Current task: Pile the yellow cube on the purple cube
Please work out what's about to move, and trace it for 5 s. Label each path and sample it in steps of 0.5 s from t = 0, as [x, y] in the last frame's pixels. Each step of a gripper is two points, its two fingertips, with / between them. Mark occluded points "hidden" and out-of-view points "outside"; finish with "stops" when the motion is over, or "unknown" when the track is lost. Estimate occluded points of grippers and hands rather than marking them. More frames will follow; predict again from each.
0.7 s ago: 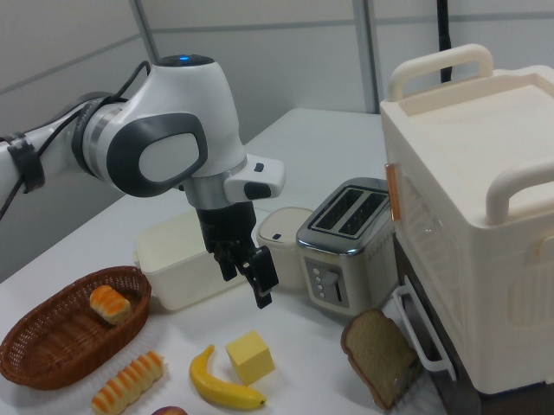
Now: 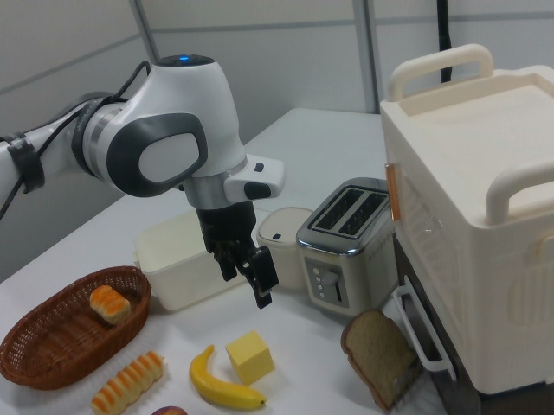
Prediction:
yellow cube: [250, 357] [250, 357] [250, 357] [250, 357] [250, 357] [255, 354] [263, 349] [271, 345] hidden hidden hidden
gripper: [264, 303]/[233, 279] [262, 303]/[231, 280] [258, 304]/[235, 278] [256, 319]/[237, 295] [259, 345]/[239, 323] [257, 369]/[236, 348] [257, 365]/[243, 352] [279, 358]/[262, 343] outside/[328, 412] outside outside

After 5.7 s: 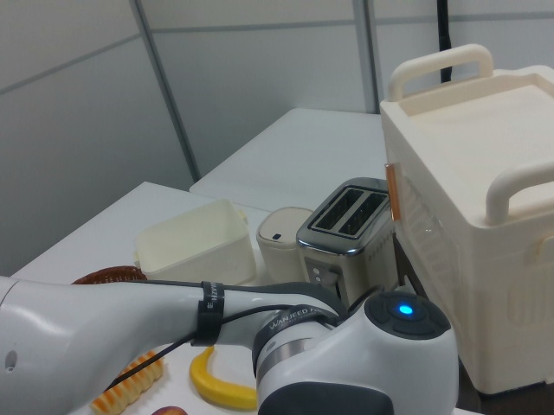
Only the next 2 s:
gripper: outside outside outside [361, 394]/[316, 357] [276, 305]/[245, 283]

